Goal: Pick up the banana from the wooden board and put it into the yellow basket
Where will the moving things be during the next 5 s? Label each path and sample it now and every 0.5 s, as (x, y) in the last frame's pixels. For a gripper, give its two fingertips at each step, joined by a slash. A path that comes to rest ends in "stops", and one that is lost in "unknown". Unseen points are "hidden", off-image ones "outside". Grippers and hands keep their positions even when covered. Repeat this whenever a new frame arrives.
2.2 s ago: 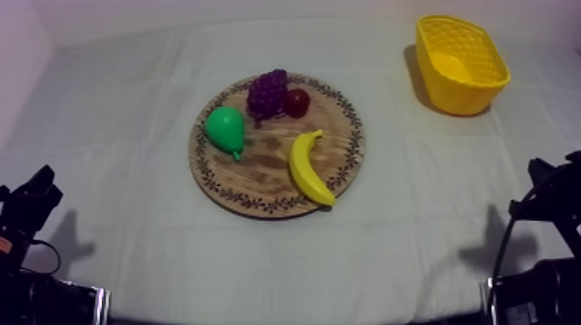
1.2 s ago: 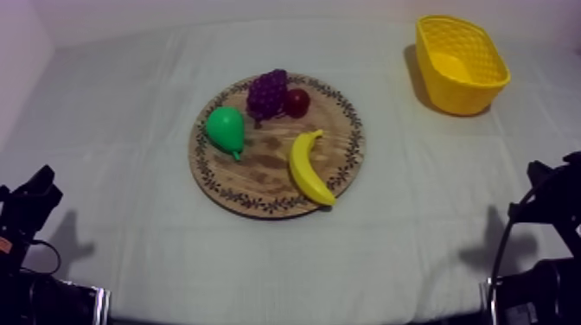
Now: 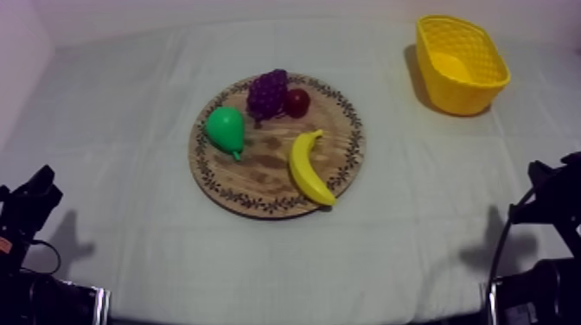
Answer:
robot's right gripper: (532, 167)/(532, 167) (534, 143)/(535, 142) (510, 50)/(511, 50) (408, 59)/(412, 59) (356, 135)/(362, 132) (315, 169)/(371, 143) (302, 165)/(356, 143) (292, 168)/(343, 149) (279, 175)/(327, 159) (269, 172)/(311, 154) (284, 166)/(310, 153)

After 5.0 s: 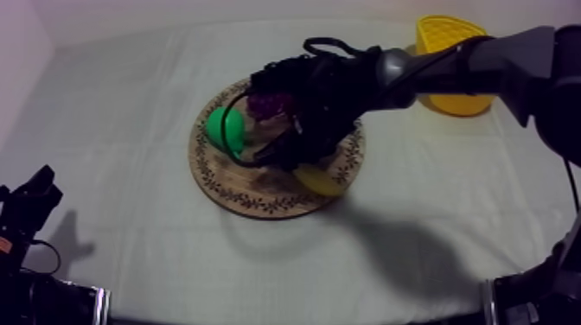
yellow banana: (308, 166) (325, 121) (373, 53) (443, 18) (469, 36) (465, 48) (460, 59) (460, 70) stops
robot's right gripper: (284, 166)/(310, 153) (294, 143)/(315, 134) (343, 42)/(365, 39) (432, 1)/(451, 4) (454, 32)/(472, 36) (448, 47)/(465, 50) (443, 50)/(464, 54) (453, 49)/(460, 50) (486, 56)/(487, 56) (516, 110)/(516, 110) (524, 164)/(525, 164)

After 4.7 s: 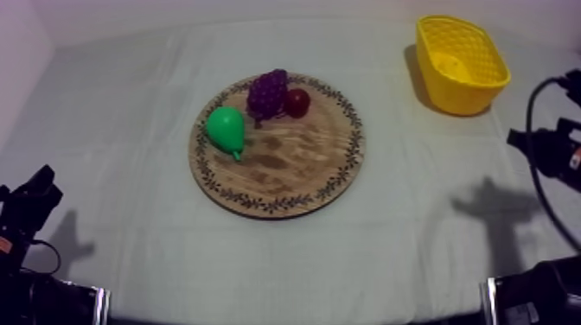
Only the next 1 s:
robot's right gripper: (521, 138)/(522, 138) (528, 165)/(529, 165) (530, 168)/(531, 168)

